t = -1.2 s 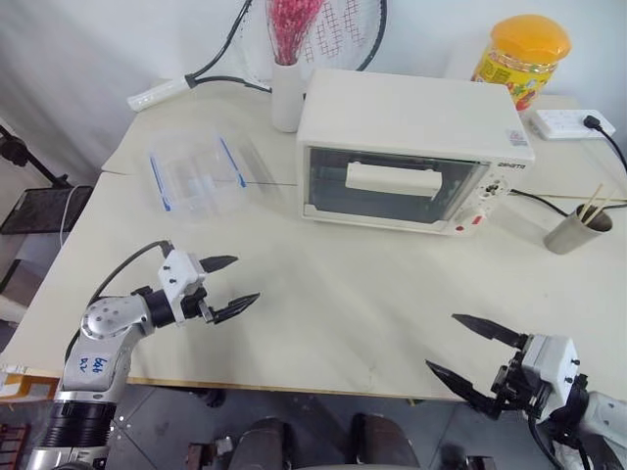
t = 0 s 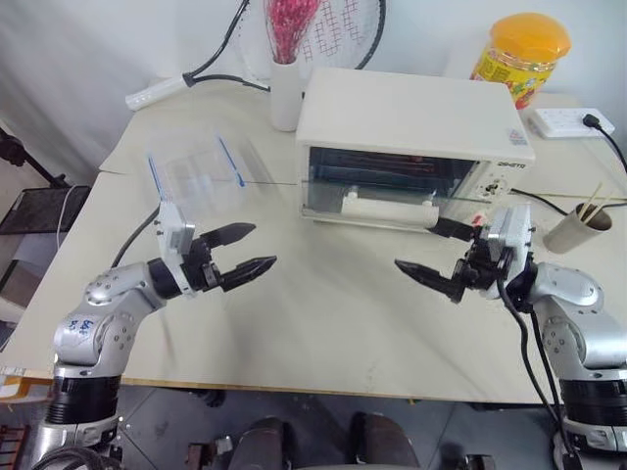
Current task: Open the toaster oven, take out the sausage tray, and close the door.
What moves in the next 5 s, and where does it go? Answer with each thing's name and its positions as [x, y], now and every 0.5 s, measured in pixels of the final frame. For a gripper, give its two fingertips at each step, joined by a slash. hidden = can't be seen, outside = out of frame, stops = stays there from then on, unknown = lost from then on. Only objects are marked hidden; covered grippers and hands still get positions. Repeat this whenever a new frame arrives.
glass oven door with white handle: [390, 205] [388, 230] [380, 248] [372, 258] [372, 258] [367, 258] [364, 258] [363, 258] [368, 258] stops
metal baking tray: [386, 153] [395, 154] [395, 154] [386, 153] [385, 152] [379, 150] [376, 149] [374, 165] [376, 203] [376, 230] [361, 240]
red sausage: [413, 153] [422, 154] [421, 154] [412, 152] [411, 151] [404, 149] [401, 149] [397, 165] [391, 203] [382, 231] [368, 243]
red sausage: hidden hidden hidden hidden hidden hidden hidden hidden [354, 200] [349, 243] [336, 259]
left gripper: [257, 226]/[277, 258] [302, 194]/[309, 202] [330, 223]/[332, 225] [317, 251]/[323, 260] [285, 244]/[303, 268] [280, 223]/[306, 257] [300, 187]/[325, 220] [305, 164]/[330, 192] [290, 183]/[312, 201] [292, 215]/[300, 222] [312, 226]/[306, 233]
right gripper: [415, 221]/[394, 260] [421, 249]/[400, 294] [462, 268]/[434, 309] [474, 247]/[436, 285] [413, 177]/[375, 209] [403, 160]/[373, 175] [377, 164]/[368, 172] [368, 184]/[369, 191] [371, 227]/[374, 236] [373, 254]/[378, 264] [362, 267]/[368, 278]

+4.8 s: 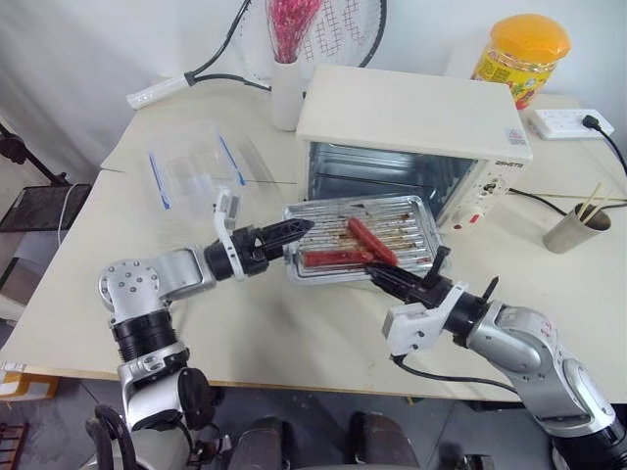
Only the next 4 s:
glass oven door with white handle: [370, 258] [372, 258] [372, 258] [372, 256] [374, 254] [383, 232] [404, 188] [398, 187] [413, 191]
metal baking tray: [363, 240] [357, 241] [313, 245] [259, 246] [217, 239] [211, 239] [240, 255] [332, 297] [382, 311]
red sausage: [371, 242] [364, 244] [323, 249] [274, 247] [236, 236] [232, 234] [255, 243] [341, 299] [392, 319]
red sausage: [338, 258] [332, 262] [296, 267] [252, 271] [222, 267] [219, 268] [239, 282] [307, 324] [365, 326]
left gripper: [315, 223]/[307, 231] [309, 229]/[304, 235] [268, 240]/[265, 245] [219, 250]/[217, 257] [181, 253]/[182, 261] [176, 255]/[177, 263] [206, 266]/[206, 274] [285, 284]/[281, 290] [342, 286]/[337, 291]
right gripper: [364, 265]/[370, 276] [357, 269]/[364, 281] [391, 277]/[386, 301] [427, 281]/[423, 293] [435, 277]/[436, 283] [450, 264]/[448, 271] [473, 247]/[461, 262] [488, 296]/[467, 346] [498, 322]/[473, 374]

